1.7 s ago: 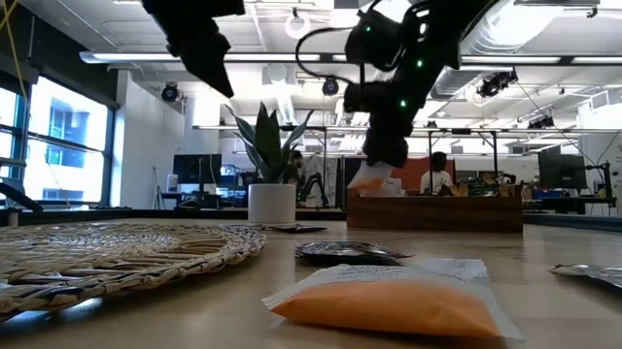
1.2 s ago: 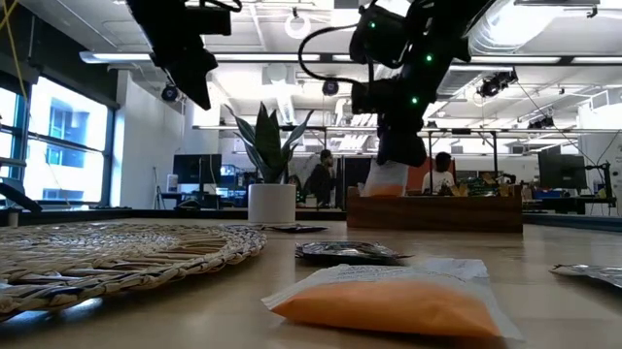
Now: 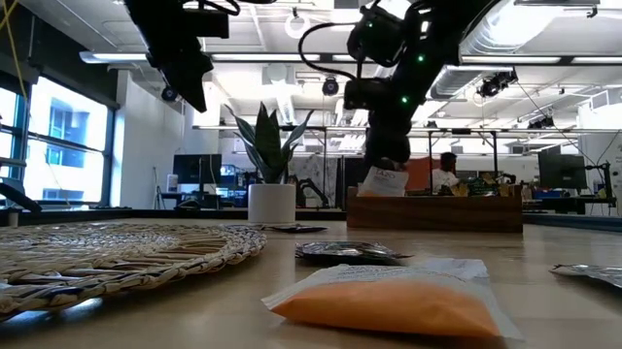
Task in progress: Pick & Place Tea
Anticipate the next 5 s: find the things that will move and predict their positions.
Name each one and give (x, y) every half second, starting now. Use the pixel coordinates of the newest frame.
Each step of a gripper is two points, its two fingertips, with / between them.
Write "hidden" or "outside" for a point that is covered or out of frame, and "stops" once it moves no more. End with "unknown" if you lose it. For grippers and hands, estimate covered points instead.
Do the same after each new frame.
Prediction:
white and orange tea bag: (397, 297) (397, 297) (397, 297) (397, 297) (397, 297) (397, 297) (399, 297) (405, 297) (483, 290) (491, 230) (409, 166)
silver foil tea packet: (605, 275) (605, 275) (605, 275) (605, 275) (605, 275) (605, 275) (605, 275) (605, 275) (605, 275) hidden (620, 267)
robot's left gripper: (200, 102)/(205, 109) (201, 103)/(205, 109) (201, 103)/(205, 109) (203, 108)/(208, 113) (215, 76)/(217, 74) (213, 66)/(215, 63) (214, 65)/(216, 62) (214, 66)/(216, 62) (214, 65)/(217, 62) (220, 60)/(225, 56) (227, 54)/(232, 50)
robot's right gripper: (366, 164)/(366, 159) (363, 192)/(363, 191) (367, 195)/(367, 195) (344, 97)/(344, 97) (310, 117)/(310, 121) (351, 152)/(344, 176) (416, 217)/(415, 230) (430, 297)/(429, 299) (440, 297)/(438, 296) (440, 180)/(440, 180) (399, 110)/(399, 110)

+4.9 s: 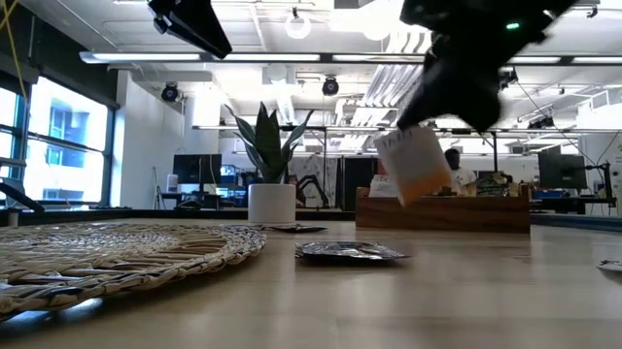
white and orange tea bag: (413, 165) (393, 171) (383, 180) (387, 192) stops
robot's right gripper: (400, 124)/(400, 124) (387, 135)/(387, 135) (385, 162)/(385, 162) (368, 154)/(372, 149) (363, 98)/(368, 95) (362, 88)/(365, 91) (363, 85)/(367, 89) (357, 80)/(361, 82) (345, 58)/(350, 62) (347, 68)/(351, 74) (363, 82)/(366, 90)

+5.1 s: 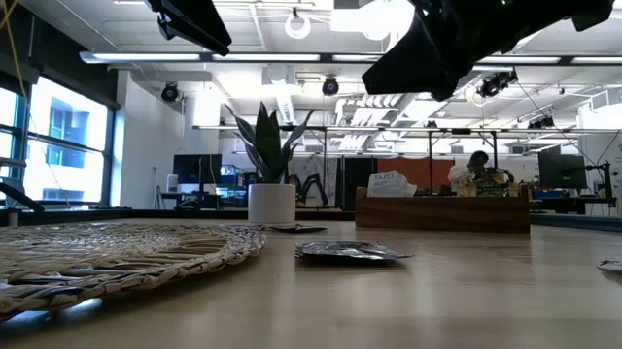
dark foil tea packet: (296, 229) (296, 229) (296, 229) (296, 229) (296, 229) (296, 229) (296, 229) (295, 228) (295, 228) (307, 228) (331, 230)
robot's left gripper: (228, 52)/(230, 43) (228, 52)/(230, 43) (228, 52)/(230, 43) (228, 52)/(230, 43) (228, 52)/(231, 43) (258, 18)/(262, 6) (243, 43)/(247, 34) (217, 33)/(221, 25) (208, 45)/(211, 39) (203, 49)/(206, 44) (198, 53)/(201, 46)
robot's right gripper: (364, 82)/(367, 90) (361, 86)/(365, 93) (361, 85)/(365, 93) (362, 84)/(365, 94) (318, 106)/(321, 115) (354, 175)/(349, 180) (310, 172)/(314, 168) (287, 196)/(291, 195) (296, 232)/(300, 230) (320, 247)/(320, 246) (322, 200)/(322, 199)

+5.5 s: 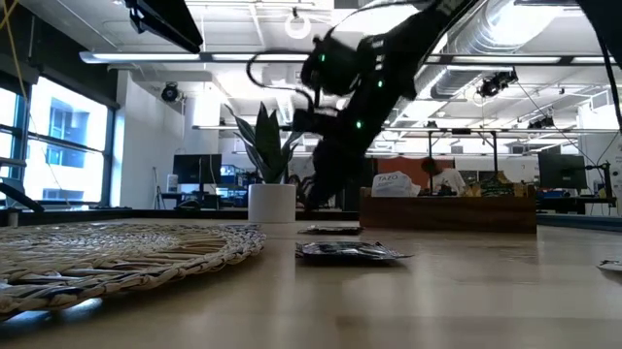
dark foil tea packet: (331, 230) (325, 227) (328, 225) (347, 229) (342, 228) (332, 228) (324, 228) (319, 228) (313, 229) (329, 212) (388, 150)
robot's left gripper: (199, 51)/(202, 44) (198, 52)/(200, 45) (194, 55)/(197, 48) (193, 55)/(196, 48) (193, 55)/(195, 47) (192, 56)/(195, 48) stops
robot's right gripper: (307, 207)/(309, 202) (317, 241)/(319, 237) (319, 234)/(319, 234) (322, 201)/(322, 201) (333, 219)/(328, 211) (332, 248)/(325, 241) (333, 250)/(333, 250) (322, 243)/(321, 244) (324, 260)/(324, 258) (319, 239)/(319, 239) (392, 124)/(392, 124)

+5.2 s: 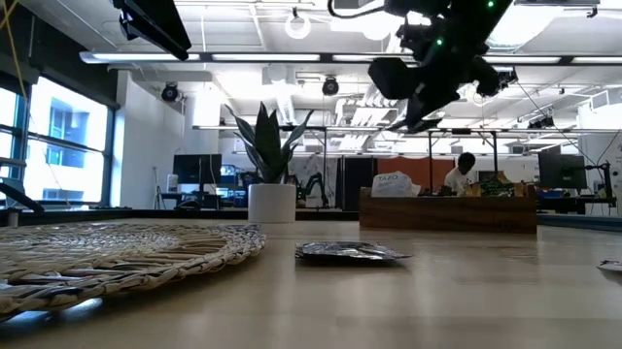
dark foil tea packet: (412, 126) (429, 127) (435, 144) (436, 166) (435, 183) (432, 192) stops
robot's left gripper: (188, 57)/(190, 48) (186, 58)/(188, 48) (186, 58)/(189, 48) (191, 54)/(195, 43) (192, 54)/(196, 44) (192, 54)/(195, 44) (193, 53)/(195, 44) (180, 86)/(180, 80) (197, 136)/(203, 130) (214, 214)/(223, 208) (225, 233)/(234, 226)
robot's right gripper: (411, 120)/(411, 120) (425, 139)/(425, 139) (456, 130)/(456, 130) (437, 158)/(437, 158) (436, 176)/(440, 176) (408, 147)/(415, 148) (340, 17)/(343, 22) (291, 94)/(294, 96) (256, 181)/(262, 182) (250, 208)/(251, 208) (263, 232)/(263, 232)

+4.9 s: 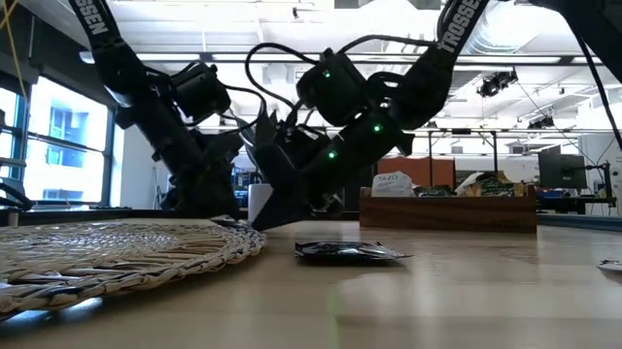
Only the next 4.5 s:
dark foil tea packet: (233, 224) (238, 226) (244, 227) (299, 119) (300, 80) (296, 89) (318, 112) (389, 140) (429, 168) (431, 182)
robot's left gripper: (223, 233)/(233, 227) (229, 231)/(235, 226) (237, 223)/(237, 223) (291, 104)/(291, 104) (288, 63)/(288, 63) (287, 81)/(287, 81) (288, 81)/(287, 75) (280, 105)/(280, 95) (279, 110)/(280, 100) (279, 110)/(280, 100)
robot's right gripper: (259, 229)/(259, 229) (264, 236)/(265, 236) (266, 179)/(273, 183) (317, 96)/(324, 107) (303, 65)/(307, 80) (304, 71)/(304, 72) (319, 95)/(319, 96) (406, 99)/(406, 99) (432, 162)/(432, 162) (433, 162)/(433, 162)

